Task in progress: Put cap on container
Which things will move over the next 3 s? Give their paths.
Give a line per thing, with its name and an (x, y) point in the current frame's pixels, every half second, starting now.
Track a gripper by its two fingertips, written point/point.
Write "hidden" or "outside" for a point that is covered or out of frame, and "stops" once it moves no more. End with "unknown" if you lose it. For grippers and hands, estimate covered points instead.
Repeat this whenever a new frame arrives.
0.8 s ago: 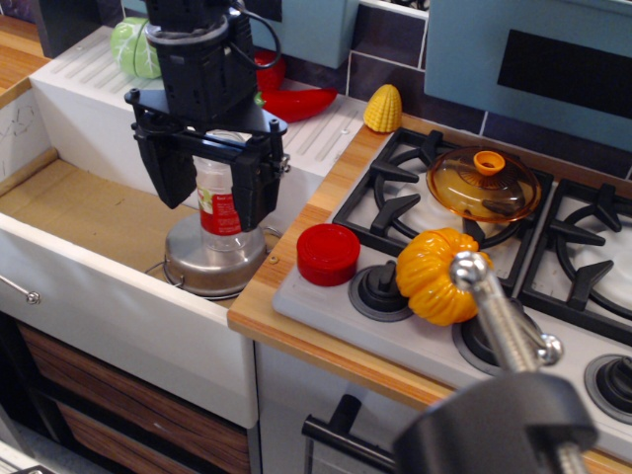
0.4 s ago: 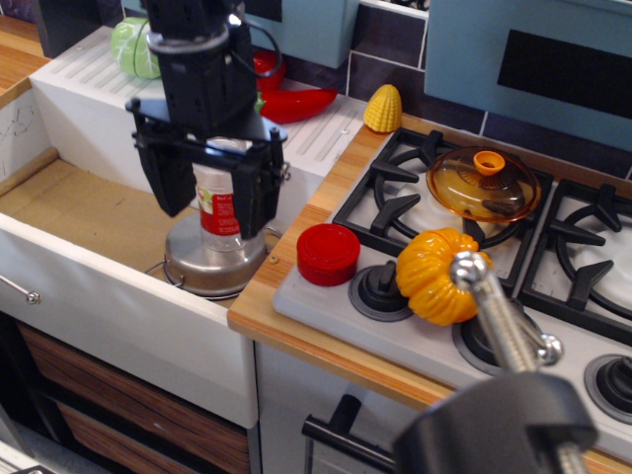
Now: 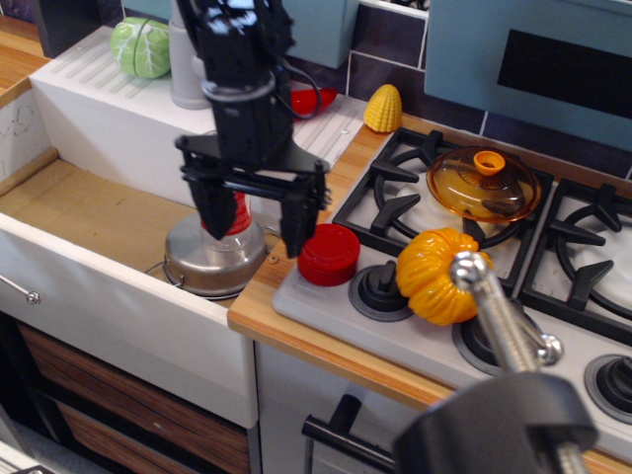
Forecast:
red cap: (328, 254) (327, 250) (326, 247) (292, 193) (221, 107) (207, 107) (199, 108)
black robot gripper: (219, 237)/(292, 256) (248, 246)/(320, 262) (277, 255)/(348, 268) (255, 206)/(324, 216) (187, 121)/(253, 128) (174, 120)/(237, 128) (166, 119)/(228, 128)

